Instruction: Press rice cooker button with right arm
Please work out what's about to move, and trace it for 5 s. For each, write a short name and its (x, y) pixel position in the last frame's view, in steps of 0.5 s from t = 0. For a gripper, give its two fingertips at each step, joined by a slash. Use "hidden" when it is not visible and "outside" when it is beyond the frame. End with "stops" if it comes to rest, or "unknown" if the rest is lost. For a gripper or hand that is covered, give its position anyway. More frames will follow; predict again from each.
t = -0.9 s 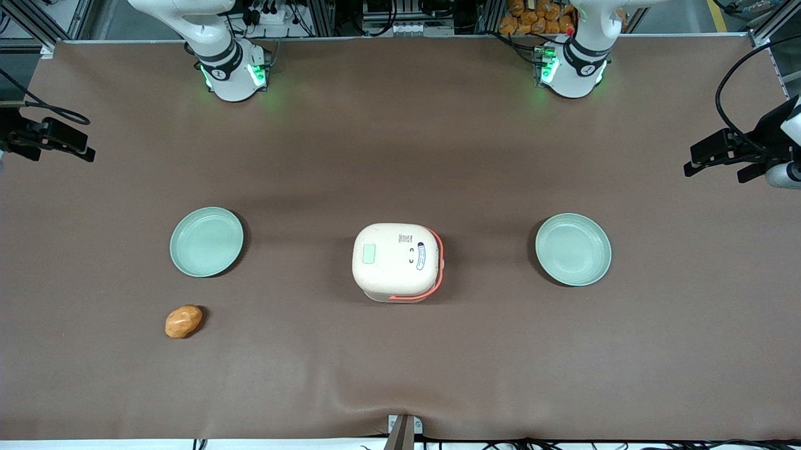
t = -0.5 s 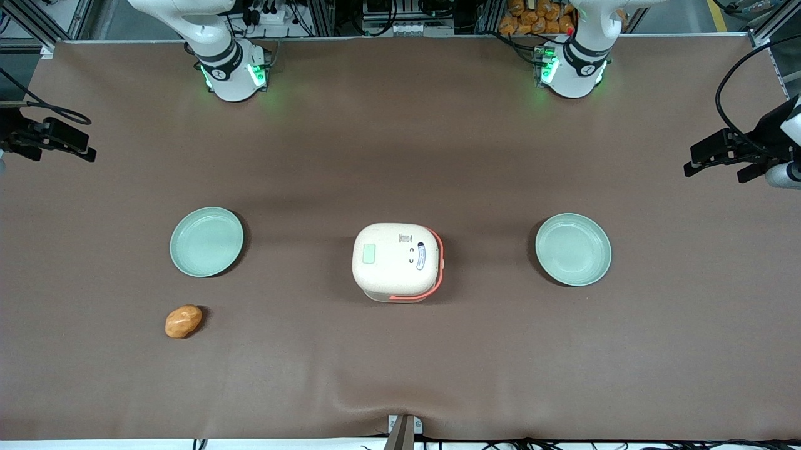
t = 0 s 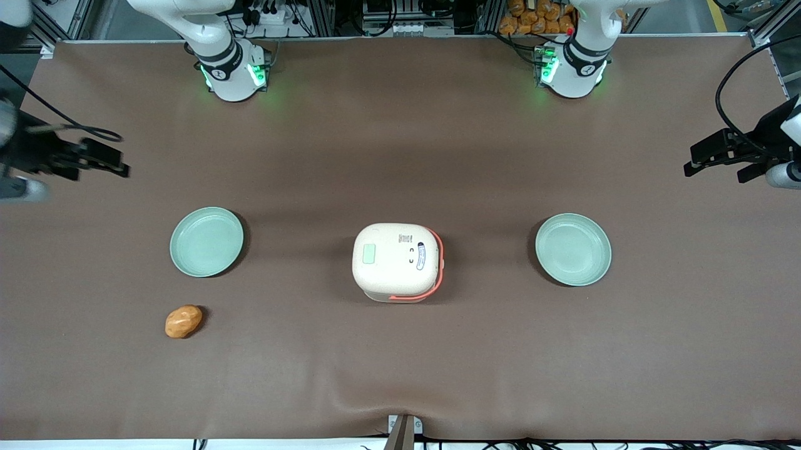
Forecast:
gripper: (83, 177)/(129, 173) (165, 208)/(210, 204) (247, 236)/(289, 231) (297, 249)/(334, 246) (351, 248)/(357, 247) (368, 252)/(368, 252) (370, 253)/(370, 253) (370, 253)/(370, 253) (349, 249)/(371, 246) (241, 244)/(286, 242) (133, 239)/(181, 236)

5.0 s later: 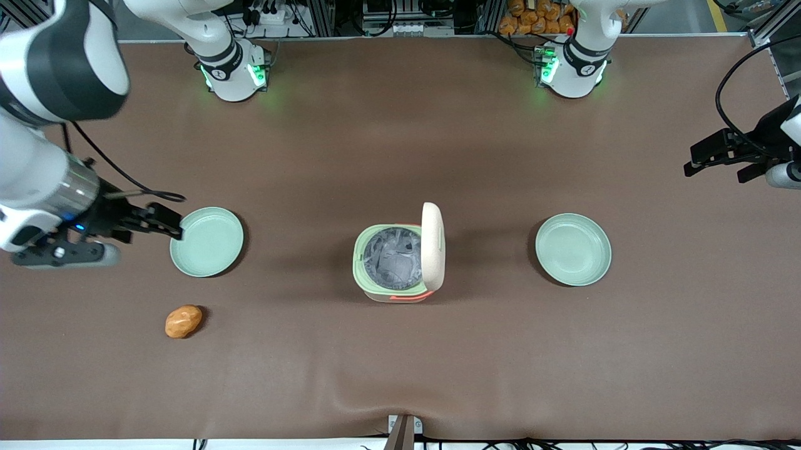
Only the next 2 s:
gripper: (133, 239)/(181, 236) (62, 206)/(115, 202) (55, 171)/(108, 166) (46, 159)/(99, 156) (37, 147)/(88, 153)

